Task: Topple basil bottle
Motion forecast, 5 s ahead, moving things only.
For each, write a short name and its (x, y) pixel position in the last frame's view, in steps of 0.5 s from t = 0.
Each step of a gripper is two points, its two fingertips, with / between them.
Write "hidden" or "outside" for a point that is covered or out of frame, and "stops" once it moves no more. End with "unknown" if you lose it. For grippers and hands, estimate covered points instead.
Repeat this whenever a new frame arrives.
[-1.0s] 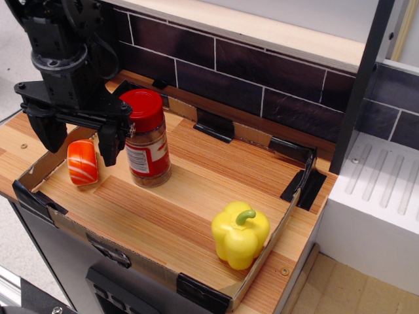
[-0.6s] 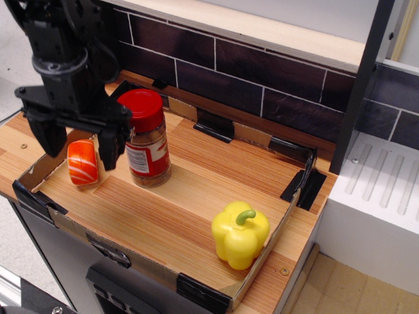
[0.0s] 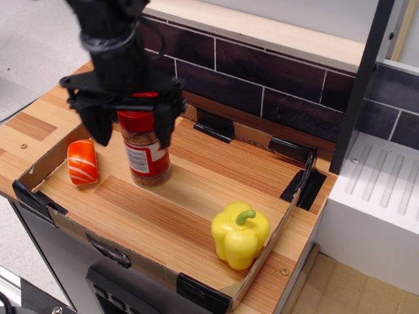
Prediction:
basil bottle with red cap: (147, 139) (147, 134) (146, 133) (145, 130) (139, 125) (126, 104) (132, 106) (143, 122) (153, 136) (154, 140) (156, 145)
black robot gripper: (103, 145)/(164, 147) (113, 122)/(174, 113) (114, 119)/(173, 105) (114, 121)/(169, 105) (110, 120)/(156, 94) (106, 105)/(145, 77) (117, 110)/(153, 81) (146, 139)/(180, 111) (165, 165)/(200, 138) (162, 148)/(203, 122) (160, 132)/(206, 107)

